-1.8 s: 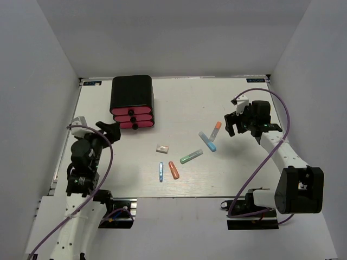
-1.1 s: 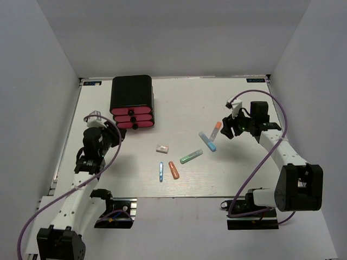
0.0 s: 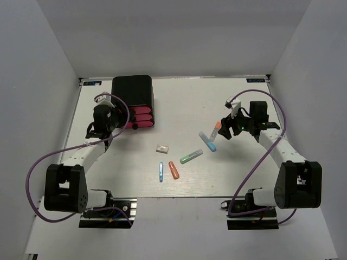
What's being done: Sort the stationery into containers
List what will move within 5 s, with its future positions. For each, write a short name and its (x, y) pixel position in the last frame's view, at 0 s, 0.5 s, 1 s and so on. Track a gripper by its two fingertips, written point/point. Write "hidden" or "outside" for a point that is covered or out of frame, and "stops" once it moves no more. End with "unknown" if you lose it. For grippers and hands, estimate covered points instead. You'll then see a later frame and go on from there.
pink top drawer: (131, 110) (131, 114) (131, 116) stops
blue highlighter: (208, 141) (208, 141) (208, 141) (208, 141) (207, 141) (202, 136) (173, 106) (139, 102) (132, 109) (132, 120) (132, 120)
robot's left gripper: (126, 115)/(134, 111) (129, 113)/(133, 111) (125, 128)/(134, 124) (122, 131)/(133, 127) (117, 138)/(129, 134) (118, 141)/(130, 136) (119, 144)/(131, 139) (120, 146)/(131, 140) (120, 147)/(131, 141) (121, 146)/(132, 141) (135, 132)/(136, 132)
robot's right gripper: (219, 132)/(228, 123) (219, 132)/(228, 123) (218, 136)/(226, 126) (206, 140)/(211, 132) (203, 139)/(208, 132) (201, 142)/(203, 139) (166, 104)/(166, 99) (127, 99)/(127, 94) (125, 106)/(125, 101) (127, 110)/(127, 100) (160, 87)/(160, 87)

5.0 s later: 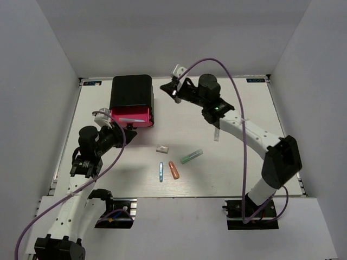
orange-capped highlighter: (217, 131) (217, 131) (217, 131) (217, 131) (217, 131) (202, 121) (165, 106) (136, 102) (133, 115) hidden (133, 119)
robot's left gripper: (135, 132)/(136, 132) (150, 131)/(154, 131) (137, 143)/(148, 142) (128, 147)/(140, 142) (127, 146)/(139, 141) (126, 149)/(138, 144) (126, 152)/(138, 146) (126, 151)/(137, 145) (128, 148)/(139, 143) (146, 134)/(149, 134) (177, 137)/(185, 141)
robot's right gripper: (160, 87)/(160, 87) (196, 125)/(202, 119) (208, 127)/(220, 121) (212, 126)/(225, 122) (214, 130)/(223, 128) (204, 128)/(207, 127) (165, 102)/(166, 98) (129, 105)/(129, 101) (129, 111)/(129, 102) (148, 96)/(148, 96) (208, 116)/(215, 113)

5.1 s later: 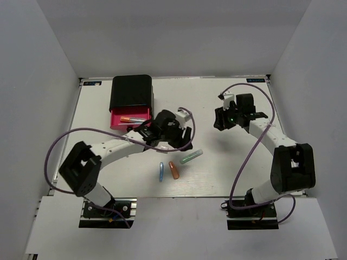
green highlighter: (191, 157) (191, 157) hidden hidden hidden hidden hidden hidden (134, 116) stops
robot's left gripper: (184, 141)/(192, 147) (188, 150)/(197, 157) (190, 155)/(193, 158) (188, 144)/(192, 146) (153, 111)/(158, 112) (130, 106)/(134, 107) (132, 103)/(136, 106) (128, 108)/(132, 110) (123, 106)/(135, 114) (125, 98)/(125, 98) (128, 138)/(130, 137)

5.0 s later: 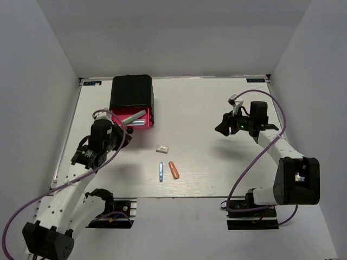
pink top drawer: (131, 119) (131, 119) (131, 118) (131, 116) (131, 112) (131, 110) stops
robot's left gripper: (128, 137)/(130, 136) (128, 146)/(135, 141) (127, 140)/(133, 136) (127, 133)/(132, 130) (127, 126)/(132, 122) (131, 120)/(135, 117) (130, 119)/(136, 114) (132, 116)/(133, 115) (126, 116)/(133, 110) (126, 115)/(132, 111) (127, 113)/(132, 110)

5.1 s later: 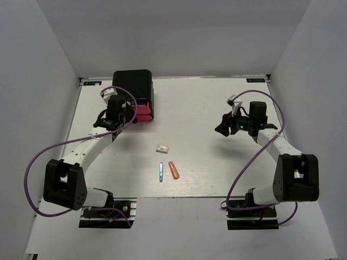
robot's left gripper: (127, 113)/(132, 110) (126, 114)/(131, 111) (123, 121)/(128, 118) (126, 111)/(131, 108) (127, 108)/(132, 105) (124, 114)/(132, 109) (128, 119)/(133, 116) (126, 126)/(131, 121) (126, 120)/(130, 115) (127, 117)/(131, 112) (129, 116)/(132, 111)

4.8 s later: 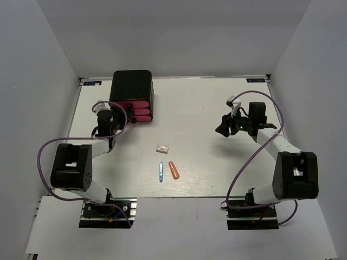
white eraser: (162, 149) (162, 149) (162, 149) (162, 149) (162, 149) (162, 149) (160, 140) (145, 117) (142, 118) stops
robot's left gripper: (128, 117)/(132, 111) (130, 115)/(132, 111) (129, 126)/(131, 122) (127, 132)/(134, 125) (119, 137)/(129, 130) (115, 149)/(125, 141) (115, 151)/(125, 142) (115, 150)/(125, 142) (115, 149)/(125, 141) (121, 146)/(126, 142) (126, 143)/(131, 138)
robot's right gripper: (216, 129)/(222, 125) (216, 129)/(222, 124) (215, 130)/(221, 125) (197, 146)/(197, 135) (174, 152)/(174, 140) (163, 155)/(164, 145) (162, 145)/(162, 140) (146, 120)/(146, 114) (140, 117)/(141, 106) (142, 111)/(143, 111) (177, 116)/(177, 116)

